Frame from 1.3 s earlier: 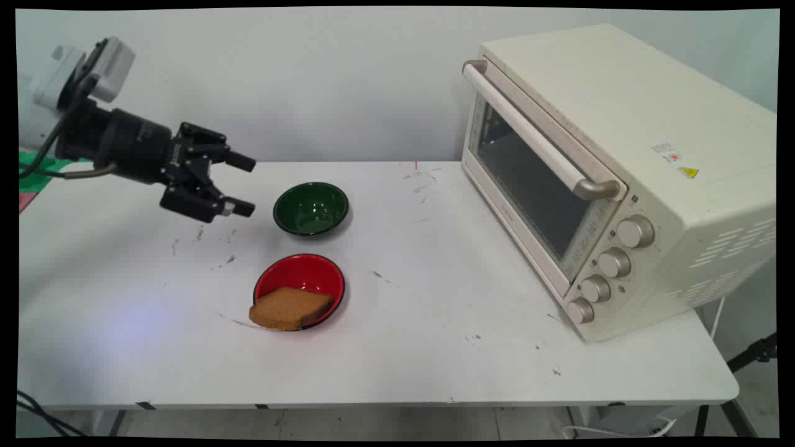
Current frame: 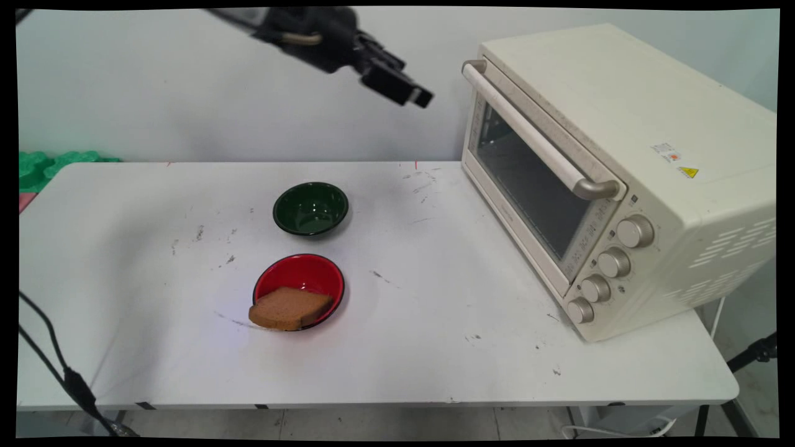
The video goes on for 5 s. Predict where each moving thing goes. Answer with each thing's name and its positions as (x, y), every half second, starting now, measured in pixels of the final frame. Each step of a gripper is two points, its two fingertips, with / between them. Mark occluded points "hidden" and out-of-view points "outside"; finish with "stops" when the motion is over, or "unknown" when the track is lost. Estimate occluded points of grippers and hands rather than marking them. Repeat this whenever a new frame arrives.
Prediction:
toaster oven glass door: (537, 178) (537, 178) (537, 178) (537, 178) (537, 178) (535, 178) (527, 178) (516, 181) (503, 186) (489, 193) (478, 200)
black robot gripper: (429, 101)/(420, 94) (486, 104)/(479, 98) (513, 109)/(510, 102) (524, 113)/(525, 107) (532, 116)/(538, 110) (530, 119)/(537, 114) (511, 129)/(518, 124) (488, 143)/(496, 137) (464, 159)/(474, 152) (439, 175)/(453, 165) (420, 185)/(435, 175)

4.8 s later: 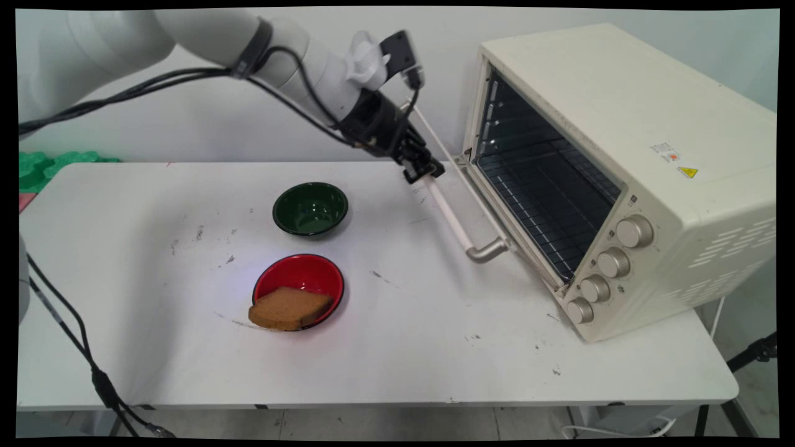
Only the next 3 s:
toaster oven glass door: (482, 197) (473, 205) (468, 210) (466, 214) stops
black robot gripper: (426, 181)/(441, 171) (411, 190)/(425, 181) (400, 196)/(415, 189) (391, 203)/(406, 198) (387, 201)/(402, 197) (385, 195)/(400, 192) (384, 189)/(399, 186)

